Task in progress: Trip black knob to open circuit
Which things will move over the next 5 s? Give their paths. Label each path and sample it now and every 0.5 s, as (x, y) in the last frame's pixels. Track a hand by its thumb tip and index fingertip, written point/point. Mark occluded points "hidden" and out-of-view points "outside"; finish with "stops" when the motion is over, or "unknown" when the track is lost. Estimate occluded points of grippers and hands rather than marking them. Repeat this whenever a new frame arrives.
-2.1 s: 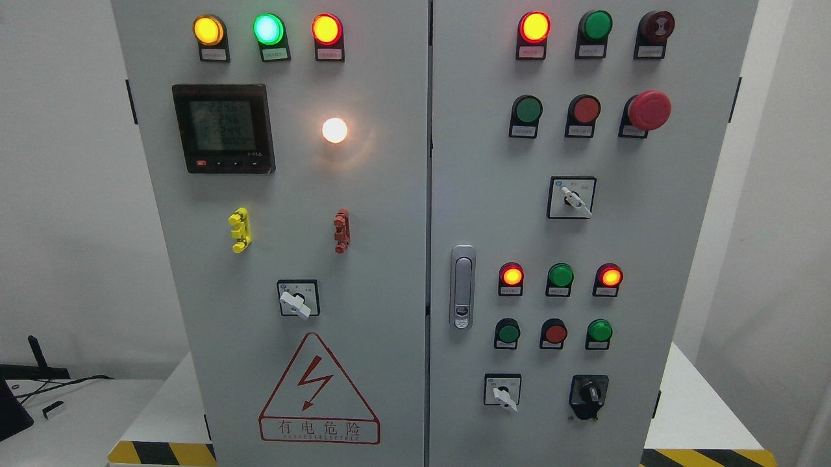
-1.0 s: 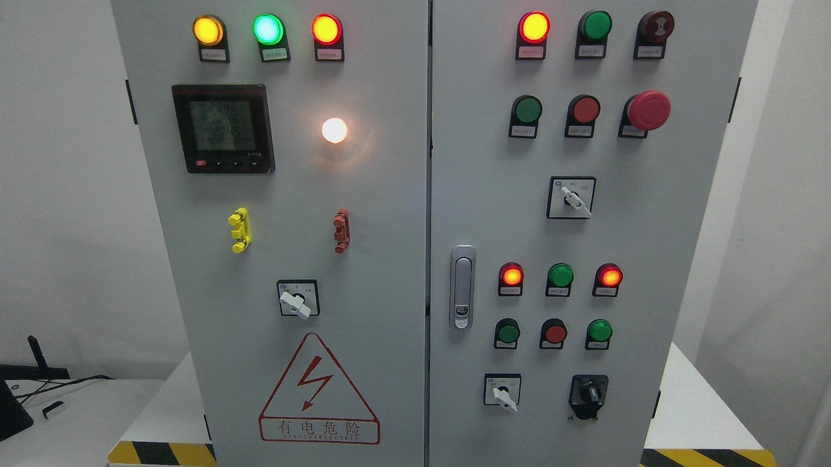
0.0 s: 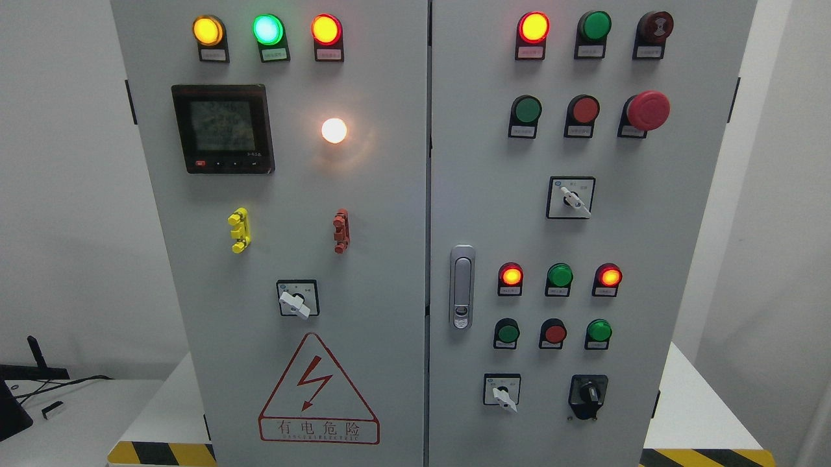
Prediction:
robot's right hand: outside outside outside outside outside outside outside (601, 443) (593, 437) stops

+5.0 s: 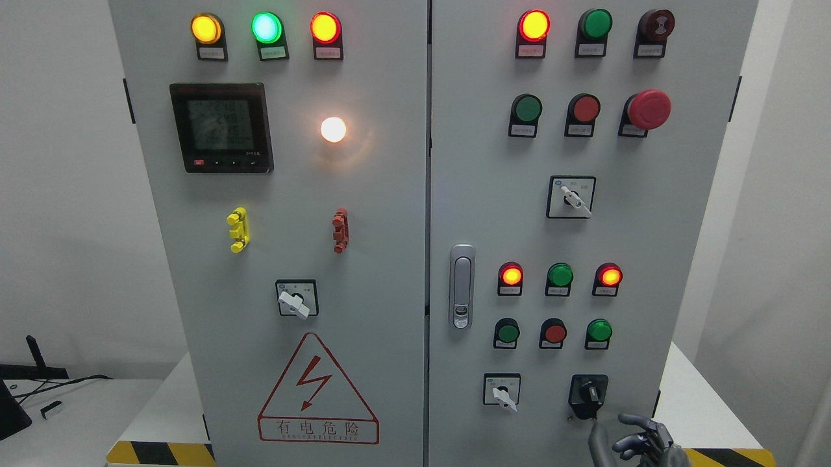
right robot hand: (596, 425)/(618, 416) (594, 420)/(615, 413) (593, 419)/(614, 412) (592, 418)/(612, 411) (592, 417)/(610, 411) (586, 414)/(605, 407) (580, 413)/(600, 405) (576, 411)/(597, 404) stops

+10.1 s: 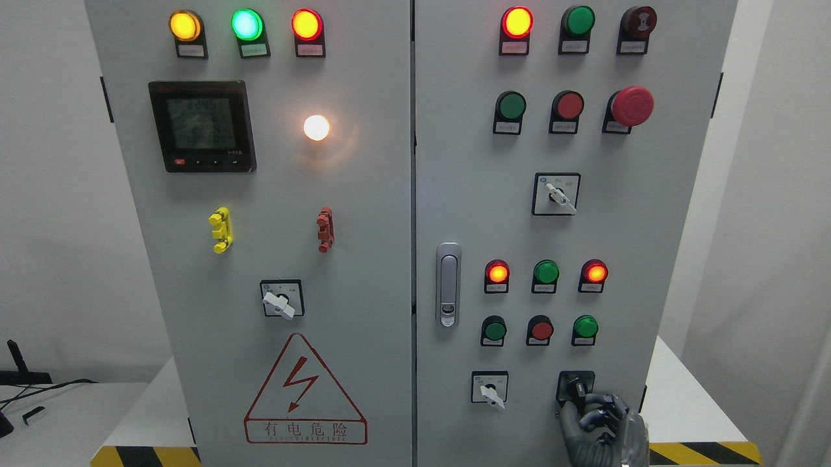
robot's right hand: (566, 414) (565, 414) (565, 415) (565, 416) (563, 416) (560, 418) (557, 417) (553, 417) stops

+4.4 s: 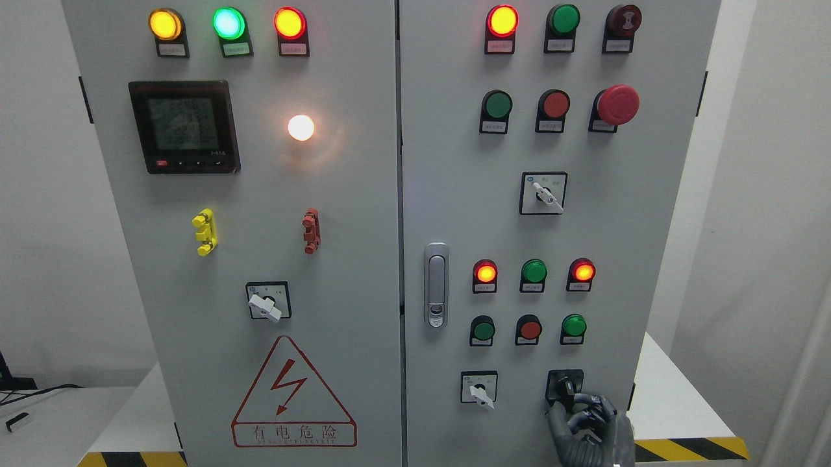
right robot hand: (556, 403)/(574, 397) (553, 402)/(572, 397) (551, 401)/(569, 397) (547, 400)/(568, 398) (542, 400)/(568, 399) stops

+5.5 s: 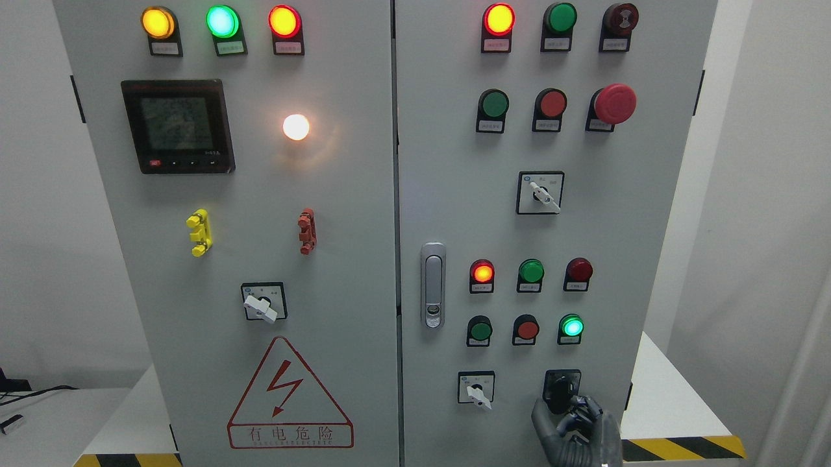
right robot hand: (539, 401)/(573, 400) (541, 401)/(574, 400) (543, 401)/(576, 400) (545, 401)/(577, 400) (546, 401)/(579, 400) (549, 401)/(580, 400) (552, 401)/(581, 400) (556, 399)/(584, 399) (559, 398)/(584, 398) stops

